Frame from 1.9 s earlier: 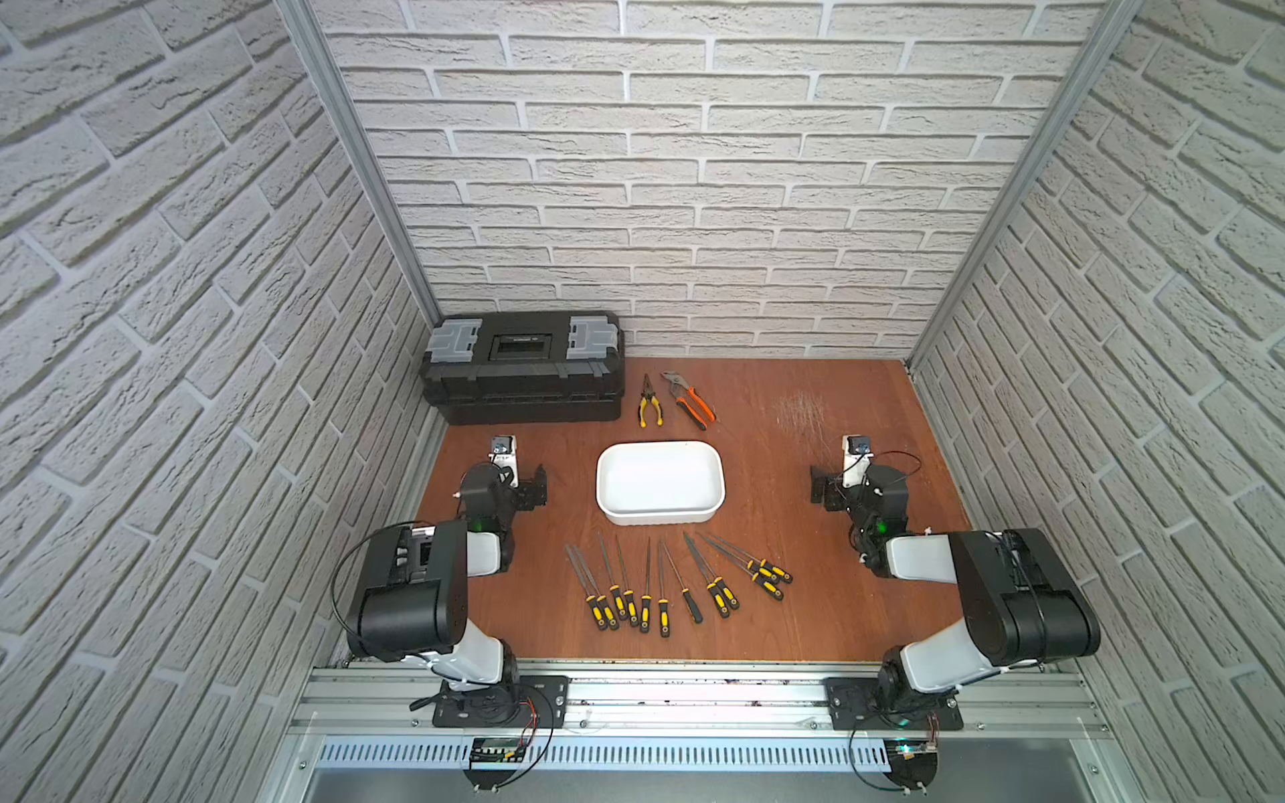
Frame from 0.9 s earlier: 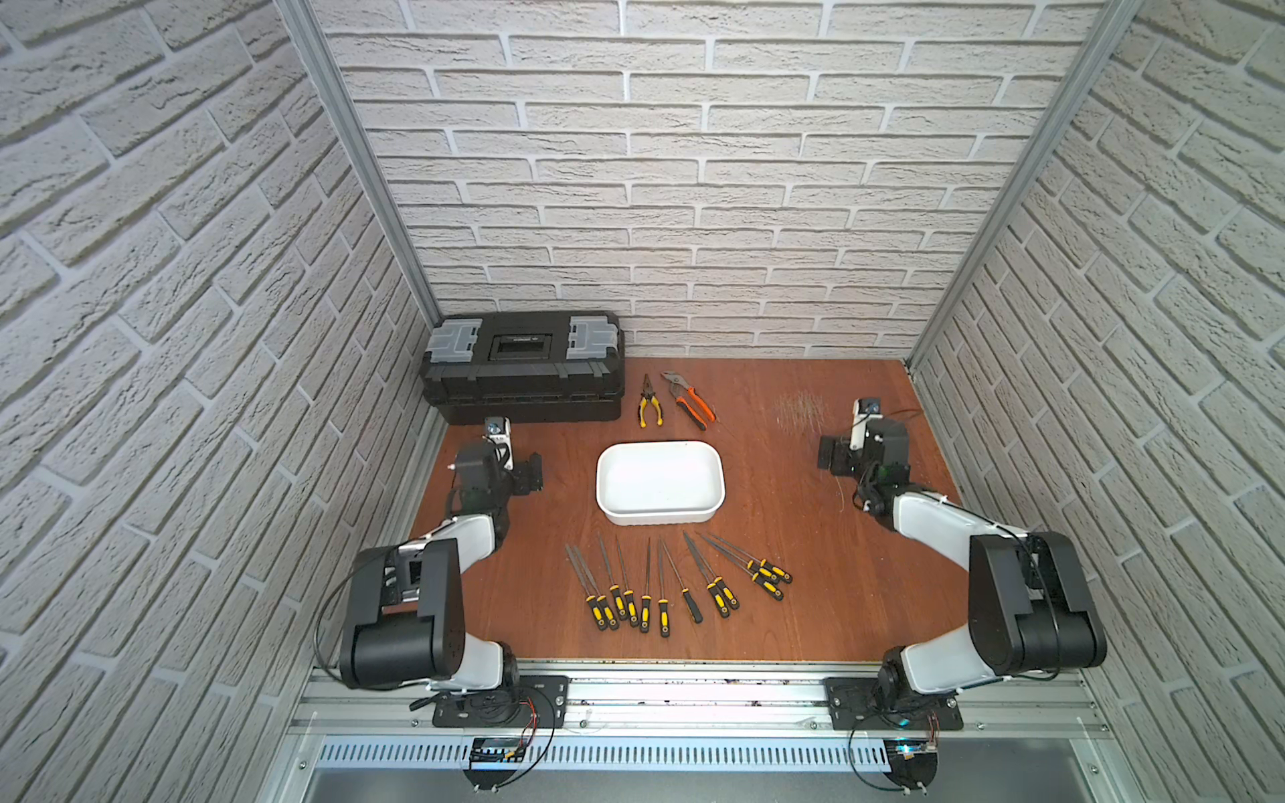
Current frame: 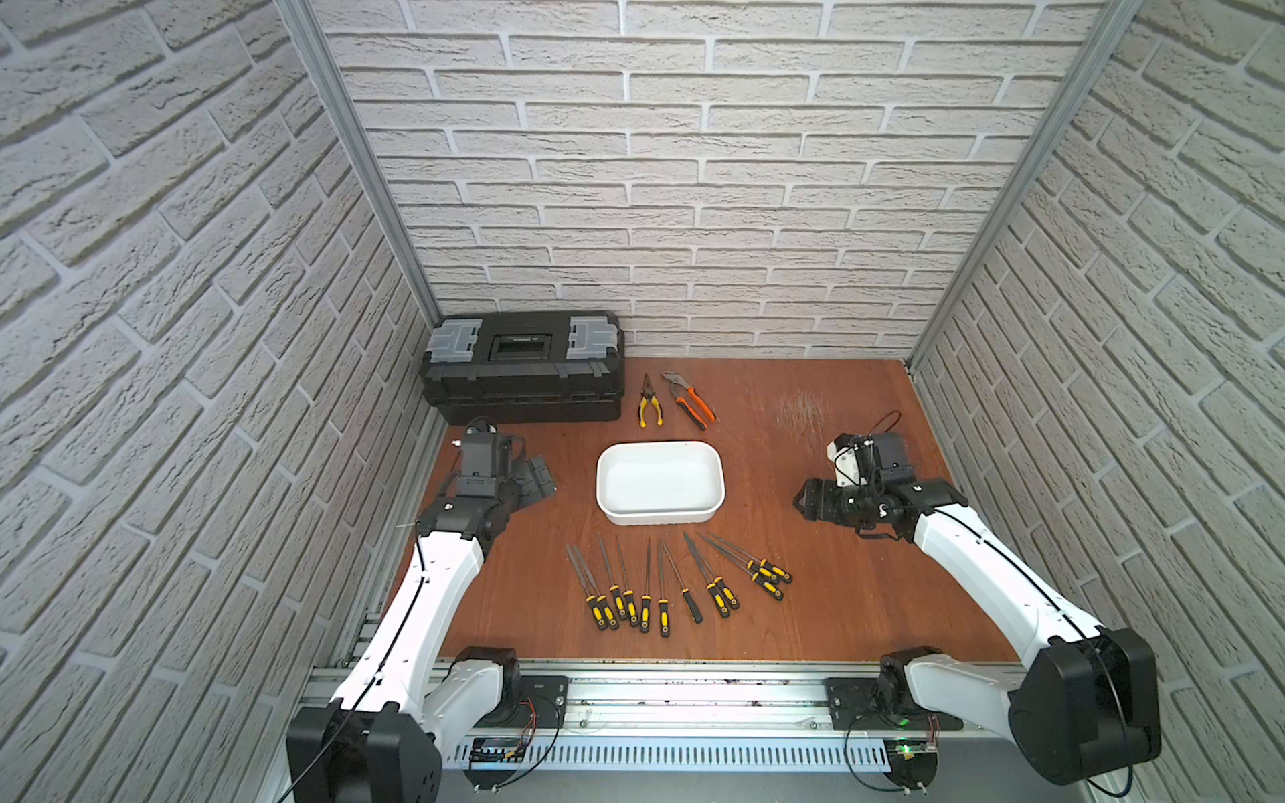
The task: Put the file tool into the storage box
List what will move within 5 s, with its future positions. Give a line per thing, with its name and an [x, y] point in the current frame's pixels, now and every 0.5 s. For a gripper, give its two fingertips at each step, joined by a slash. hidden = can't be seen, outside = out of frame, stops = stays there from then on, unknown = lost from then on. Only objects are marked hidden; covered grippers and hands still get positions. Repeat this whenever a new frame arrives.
file with yellow-black handle: [715, 574] [715, 574] [715, 574] [715, 574] [715, 574] [718, 574] [722, 574] [713, 566] [687, 509] [664, 480] [656, 485]
robot's left gripper: [493, 492]/[542, 470] [553, 500]/[603, 487] [552, 500]/[603, 485] [531, 514]/[583, 497] [533, 516]/[585, 500] [533, 516]/[585, 501] [519, 510]/[573, 493] [515, 504]/[570, 487] [514, 491]/[569, 474] [516, 476]/[571, 460] [521, 478]/[576, 462]
robot's right gripper: [794, 503]/[829, 509] [765, 557]/[793, 553] [743, 593]/[766, 583] [730, 603]/[750, 593] [721, 593]/[739, 584] [724, 589]/[733, 583] [732, 595]/[738, 589] [730, 596]/[734, 588] [714, 545]/[718, 536] [687, 487]/[689, 480] [679, 496]/[681, 489]

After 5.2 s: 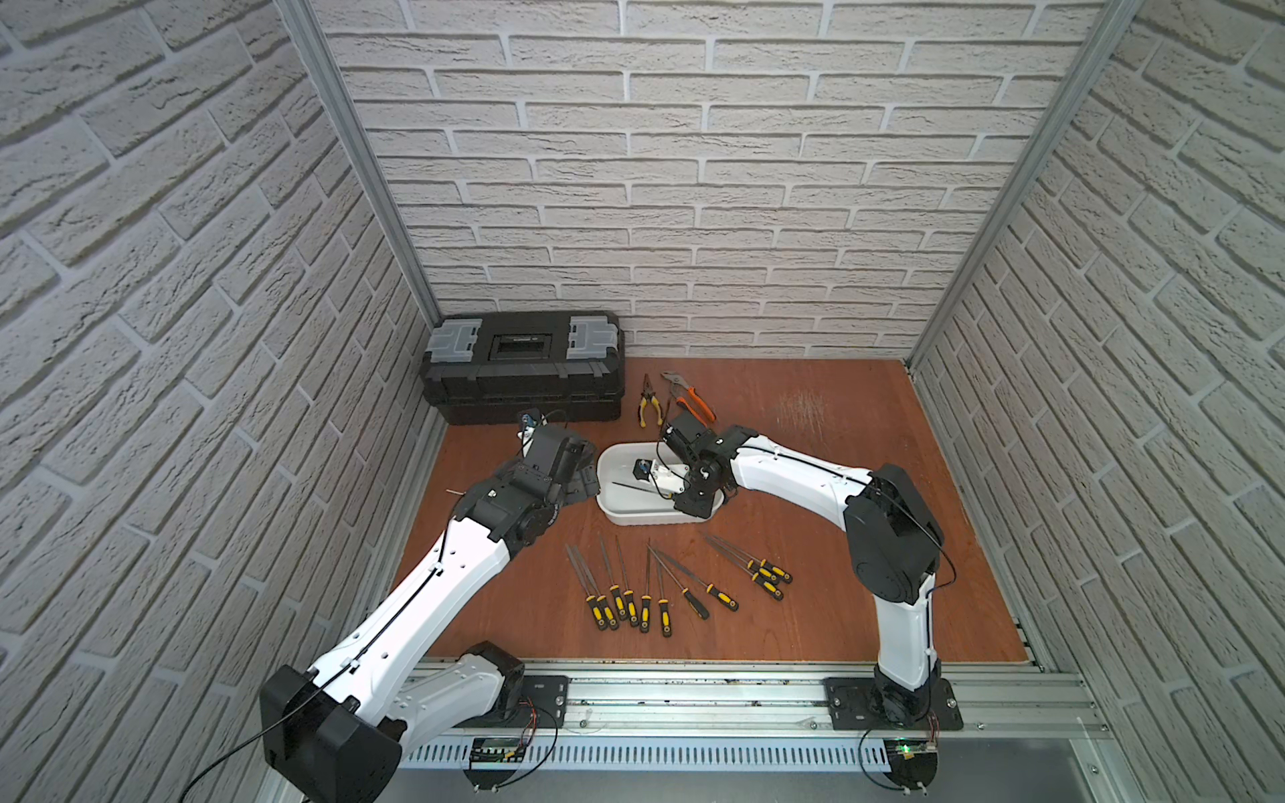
file with yellow-black handle: [697, 578] [697, 578] [697, 578] [697, 578] [697, 578] [697, 578] [698, 578] [709, 576] [717, 582] [697, 544] [678, 506]
robot's left gripper: [529, 481]/[583, 466] [535, 480]/[588, 466] [543, 481]/[595, 468] [561, 485]/[612, 474] [566, 490]/[617, 477] [552, 492]/[604, 476] [550, 494]/[602, 479] [544, 488]/[597, 474] [526, 475]/[581, 460] [522, 473]/[577, 457] [525, 456]/[578, 437]
robot's right gripper: [682, 505]/[684, 498] [681, 511]/[686, 494] [684, 476]/[697, 460] [729, 527]/[752, 517] [727, 599]/[747, 588] [720, 608]/[739, 595] [719, 605]/[735, 592] [724, 598]/[731, 592] [736, 612]/[742, 604] [730, 591]/[736, 582] [712, 530]/[716, 521]

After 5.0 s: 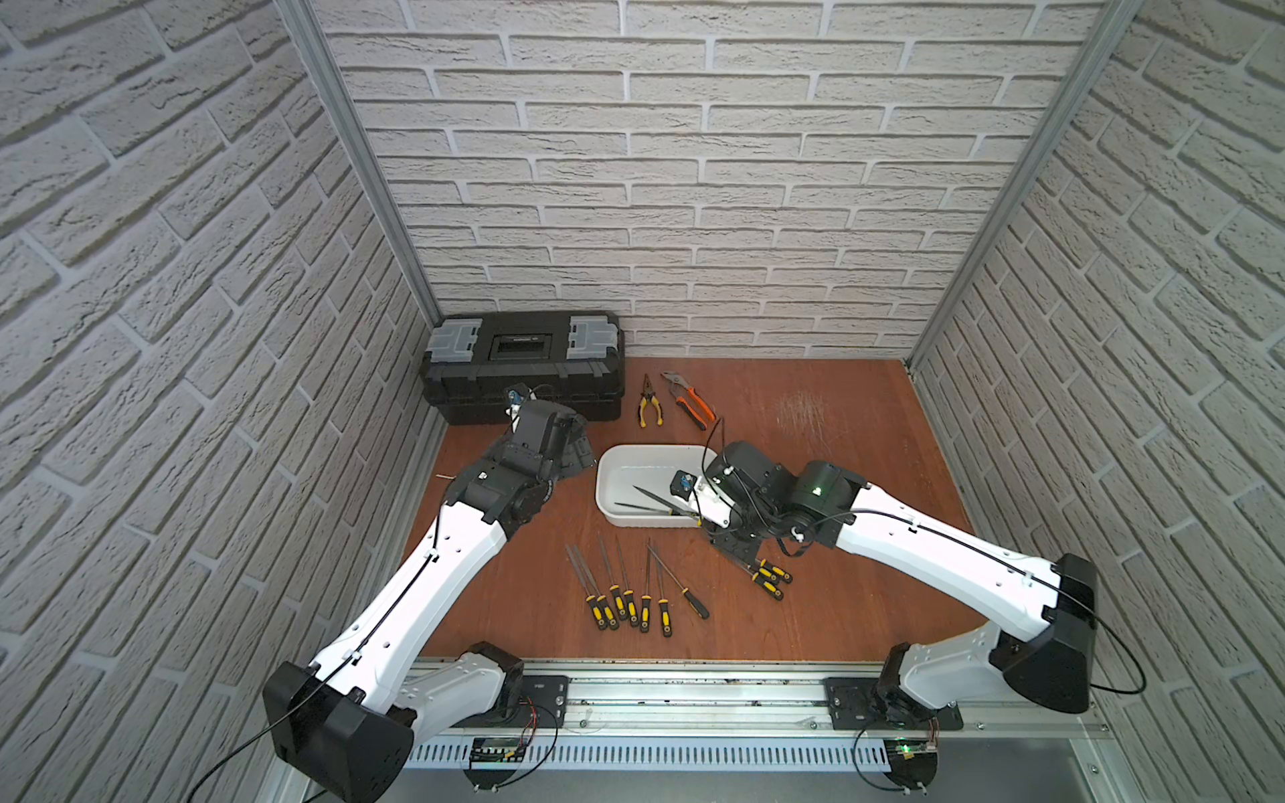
file with yellow-black handle: [679, 508] [665, 472] [655, 484] [658, 499] [659, 502] [659, 502] [659, 502] [659, 502] [659, 502] [660, 501] [669, 497]
robot's left gripper: [525, 456]/[578, 437] [540, 459]/[591, 441] [548, 462]/[599, 445] [553, 460]/[603, 445] [561, 466]/[611, 454] [600, 531]/[651, 532] [617, 556]/[667, 559] [634, 571]/[683, 577] [634, 566]/[683, 573] [627, 563]/[677, 569] [596, 531]/[651, 533]
robot's right gripper: [713, 534]/[717, 525] [696, 489]/[698, 481] [682, 496]/[684, 489] [682, 508]/[684, 499] [679, 500]/[688, 481] [711, 489]/[731, 475] [756, 574]/[778, 566] [758, 603]/[779, 596] [760, 596]/[781, 587] [759, 598]/[767, 594] [752, 616]/[759, 611]

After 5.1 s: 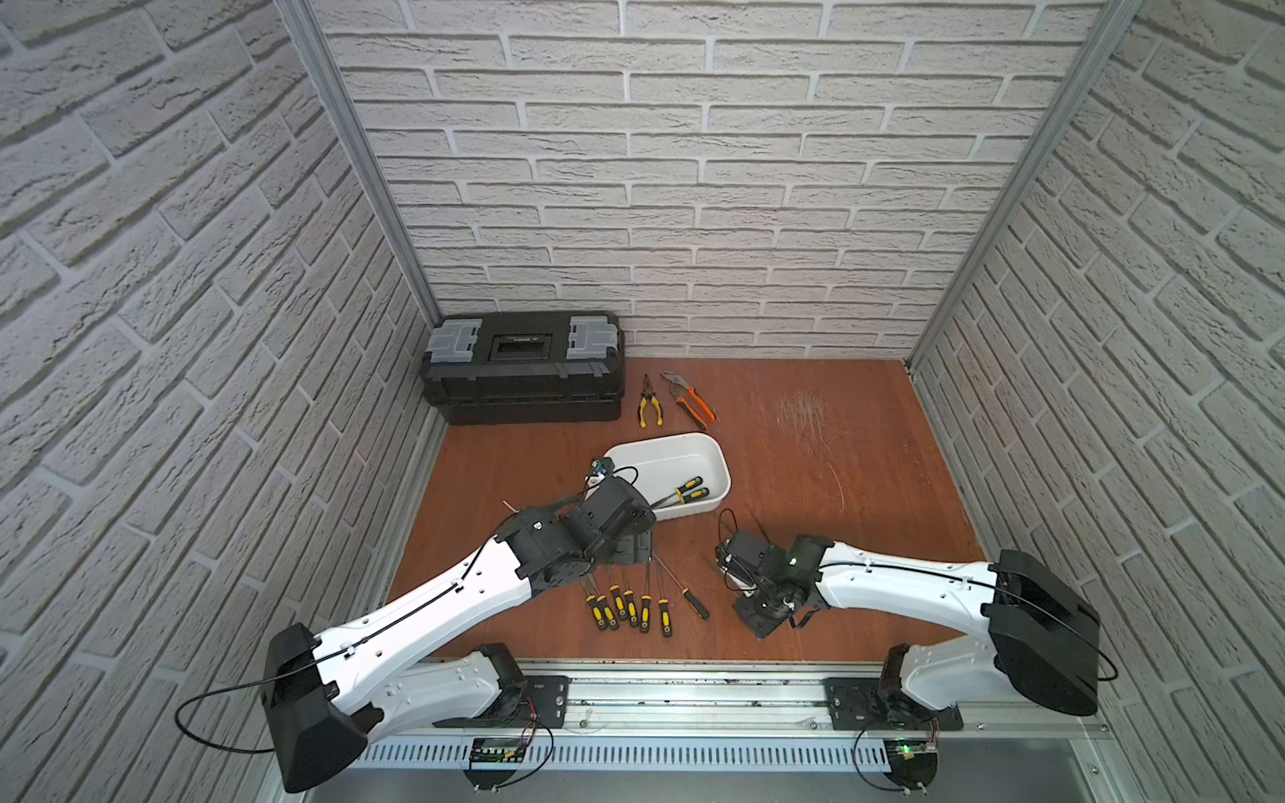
file with yellow-black handle: [671, 496] [671, 496] [671, 496] [671, 496] [669, 500] [656, 515] stops
file with yellow-black handle: [747, 590] [721, 534] [689, 457] [662, 455] [655, 476] [655, 495] stops
robot's left gripper: [590, 531]/[645, 531] [562, 502]/[614, 485] [562, 465]/[607, 440] [567, 469]/[611, 443] [572, 474]/[616, 449] [572, 476]/[617, 454] [570, 493]/[616, 471] [582, 513]/[630, 497] [608, 517]/[658, 514] [586, 497]/[633, 485] [570, 493]/[616, 475]
robot's right gripper: [751, 620]/[757, 615] [718, 537]/[723, 529] [705, 467]/[708, 459] [688, 466]/[690, 459] [682, 487]/[683, 480] [680, 508]/[682, 501] [682, 517]/[690, 487] [691, 466]/[719, 441] [740, 533]/[775, 522] [745, 554]/[780, 548] [730, 554]/[761, 547]

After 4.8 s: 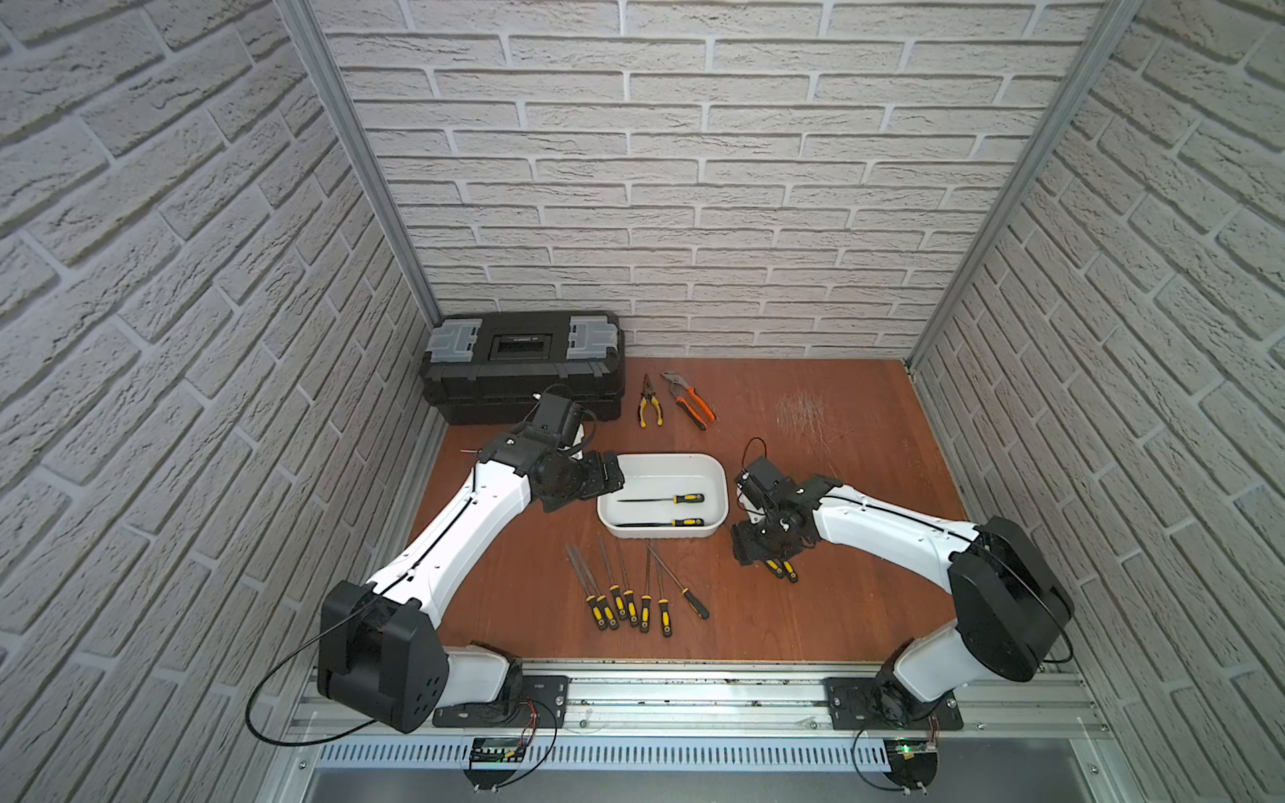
file with yellow-black handle: [753, 548] [753, 550] hidden hidden hidden [759, 462] [693, 456] [678, 465] [665, 472] [663, 486] [663, 486]
robot's left gripper: [576, 495]/[622, 480] [569, 496]/[616, 477] [573, 497]/[621, 483] [568, 504]/[620, 497] [566, 478]/[619, 473] [559, 448]/[607, 434] [530, 489]/[576, 465] [530, 494]/[576, 469] [537, 490]/[583, 465] [545, 498]/[593, 474] [554, 518]/[605, 503]
robot's right gripper: [735, 556]/[767, 549] [738, 563]/[766, 556] [745, 572]/[762, 566] [753, 578]/[761, 576] [768, 551]/[776, 549] [750, 477]/[758, 473] [710, 476]/[714, 469] [696, 485]/[697, 478] [687, 484]/[689, 476] [684, 479]/[696, 455] [731, 449]/[760, 438]

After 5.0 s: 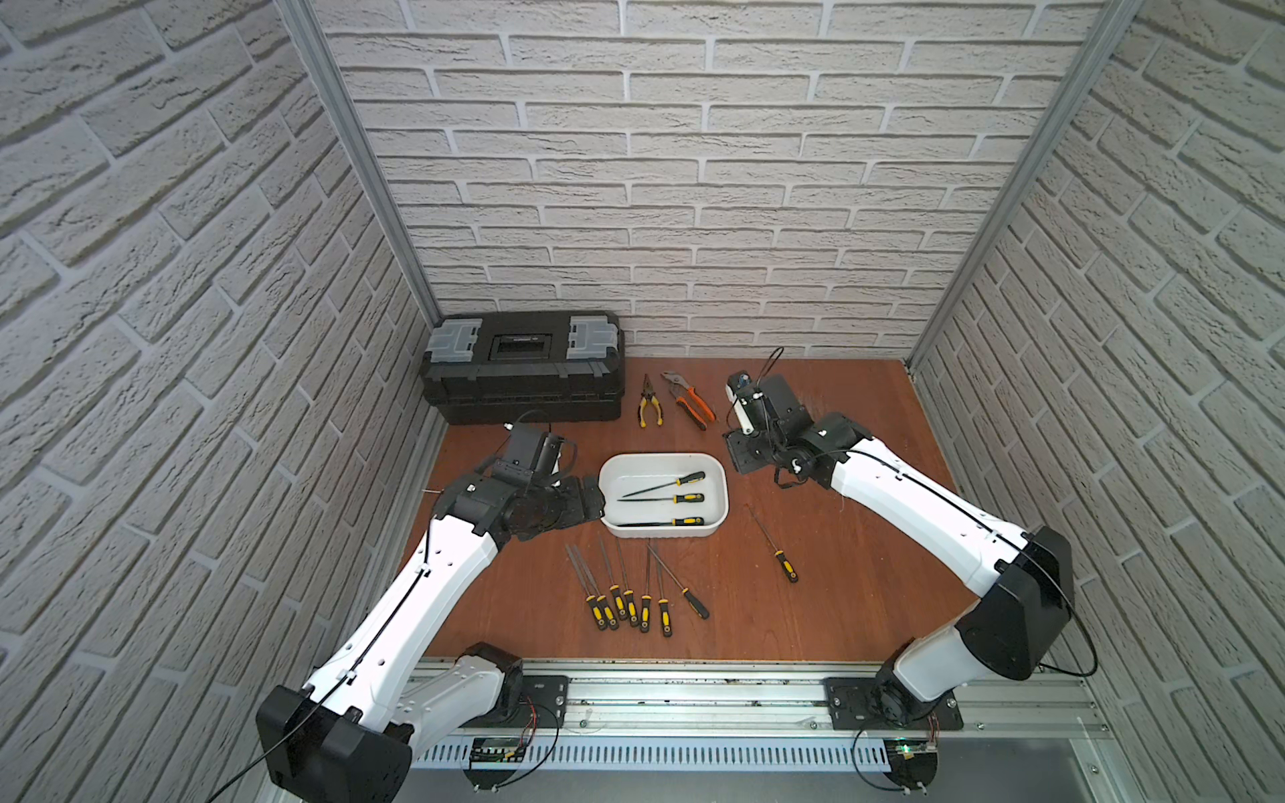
file with yellow-black handle: [773, 546] [773, 546] [773, 546] [773, 546] [774, 546] [775, 546] [775, 508] [743, 438] [687, 465] [662, 487] [665, 503]
robot's left gripper: [552, 516]/[603, 501] [576, 531]/[627, 521] [557, 534]/[605, 516] [565, 489]/[611, 468] [568, 490]/[615, 473] [578, 486]/[628, 478] [583, 443]/[634, 435] [542, 454]/[588, 434] [520, 481]/[564, 454] [526, 473]/[568, 444] [533, 489]/[578, 463]
robot's right gripper: [728, 445]/[757, 434] [777, 482]/[808, 481] [782, 537]/[813, 537] [778, 568]/[808, 569] [778, 571]/[797, 570] [777, 569]/[785, 568] [781, 528]/[789, 527] [738, 451]/[745, 448] [680, 471]/[685, 466] [686, 512]/[689, 505] [693, 524]/[696, 517]

